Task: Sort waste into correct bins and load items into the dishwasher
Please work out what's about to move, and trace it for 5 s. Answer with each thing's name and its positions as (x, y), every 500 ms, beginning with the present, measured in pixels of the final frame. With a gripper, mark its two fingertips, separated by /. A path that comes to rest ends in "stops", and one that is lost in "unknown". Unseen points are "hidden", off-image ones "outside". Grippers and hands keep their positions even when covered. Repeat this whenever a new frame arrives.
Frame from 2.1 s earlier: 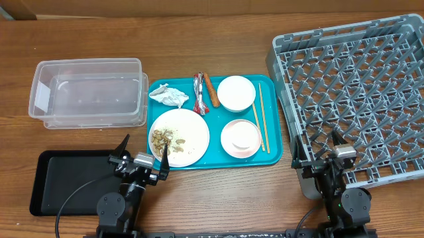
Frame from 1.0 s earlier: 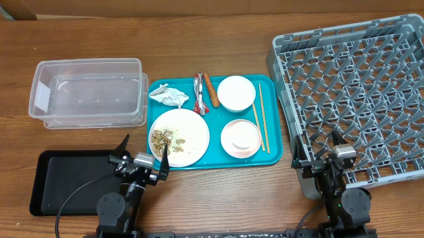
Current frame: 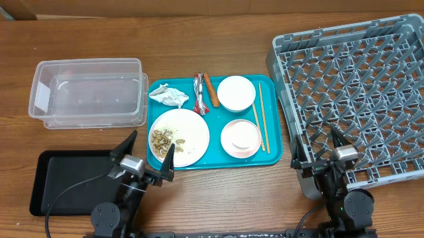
white cup: (242, 136) (242, 136) (242, 136) (242, 136) (242, 136) (242, 136) (243, 132) (244, 128) (240, 89) (238, 66) (235, 65)
robot's left gripper: (137, 132)/(172, 144) (133, 97)/(172, 109) (205, 80)/(231, 90) (224, 109)/(253, 125) (225, 125)/(239, 131) (230, 124)/(238, 127) (232, 126)/(234, 127) (232, 122)/(232, 122) (207, 61)/(207, 61) (223, 66)/(223, 66) (219, 63)/(219, 63)
robot's right gripper: (296, 135)/(331, 128) (295, 137)/(329, 127) (281, 105)/(314, 102) (311, 76)/(338, 90) (319, 84)/(346, 101) (317, 86)/(344, 104) (316, 89)/(343, 106) (316, 90)/(343, 108) (297, 82)/(311, 87) (257, 86)/(265, 74) (256, 95)/(258, 77)

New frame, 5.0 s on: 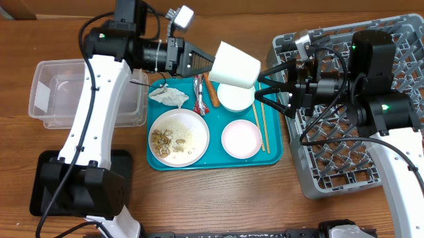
white cup: (235, 65) (240, 67) (244, 69) (254, 71) (271, 76) (325, 113) (338, 124) (338, 126) stops
robot's left gripper: (219, 63)/(219, 63) (223, 65)/(223, 65) (215, 60)/(215, 60) (237, 74)/(237, 74) (223, 64)/(225, 61) (190, 73)/(197, 70) (161, 76)/(175, 74) (168, 81)/(185, 81) (121, 87)/(148, 80) (101, 95)/(145, 83) (102, 94)/(145, 83)
robot's right gripper: (256, 95)/(258, 77) (256, 89)/(260, 70) (255, 85)/(262, 65) (256, 86)/(259, 69) (262, 83)/(274, 76) (332, 109)/(351, 121) (331, 116)/(354, 131) (319, 86)/(346, 102) (255, 109)/(279, 109) (258, 124)/(276, 124) (255, 141)/(265, 140)

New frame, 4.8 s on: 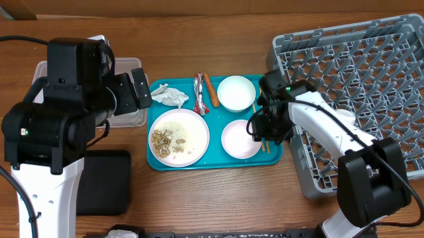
pink bowl: (241, 139) (241, 139) (242, 136) (260, 101) (355, 44) (362, 61) (342, 68) (328, 73) (325, 74) stops
robot's right gripper: (255, 139)/(270, 139) (255, 135)/(262, 135) (261, 137)/(262, 137) (289, 98)/(290, 98) (383, 61)/(383, 61) (378, 73)/(378, 73) (361, 79)/(364, 79) (295, 83)/(315, 84) (248, 103)/(262, 108) (245, 107)/(254, 113) (255, 106)/(255, 106)

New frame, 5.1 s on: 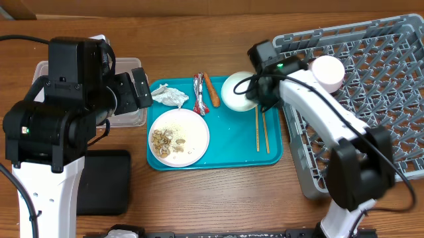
white bowl: (240, 92) (356, 45) (413, 49) (407, 65) (380, 64) (363, 66) stops
wooden chopstick: (256, 116) (256, 116) (256, 116) (256, 116) (256, 116) (256, 116) (256, 116) (256, 116) (266, 101) (278, 82) (295, 77)
robot's right gripper: (262, 98)/(262, 98) (377, 51)/(377, 51) outside (414, 79)/(414, 79) (381, 69)/(393, 71) (343, 57)/(370, 61) (264, 92)/(282, 92) (253, 124)/(265, 125) (258, 133)/(258, 133) (265, 108)/(265, 108) (302, 97)/(302, 97)

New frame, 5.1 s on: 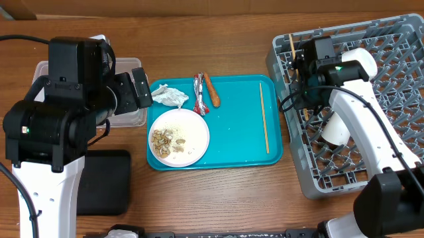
wooden chopstick: (299, 77) hidden hidden hidden (299, 101) stops
wooden chopstick: (264, 118) (264, 118) (264, 118) (260, 123) (287, 89) (300, 86) (299, 101) stops
robot's left gripper: (102, 94)/(145, 83) (102, 94)/(145, 83) (102, 94)/(145, 83) (102, 94)/(145, 83) (102, 94)/(145, 83) (102, 94)/(145, 83) (102, 94)/(145, 83) (111, 79)/(150, 63) (159, 80)/(196, 76) (136, 84)/(177, 80) (124, 84)/(168, 80)
robot's right gripper: (302, 98)/(304, 98) (263, 107)/(273, 103) (255, 122)/(267, 120) (260, 129)/(260, 129) (284, 87)/(284, 87) (298, 91)/(305, 90) (275, 86)/(289, 83) (256, 92)/(278, 88) (281, 76)/(316, 75) (285, 82)/(321, 78) (285, 82)/(321, 78)

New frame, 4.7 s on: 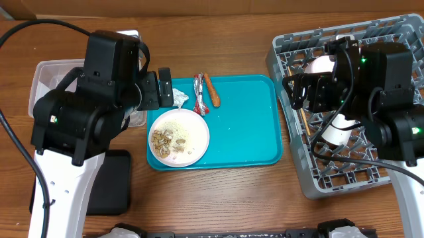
robot's left gripper: (121, 85)/(166, 81) (124, 84)/(168, 80) (124, 84)/(168, 80) (124, 84)/(168, 80) (124, 84)/(168, 80) (124, 84)/(168, 80) (165, 71)/(205, 66) (207, 97)/(232, 96) (210, 101)/(226, 99) (214, 93)/(219, 92) (216, 89)/(219, 89)
robot's right gripper: (285, 82)/(321, 78) (286, 91)/(322, 88) (296, 90)/(336, 79) (284, 147)/(316, 133) stops

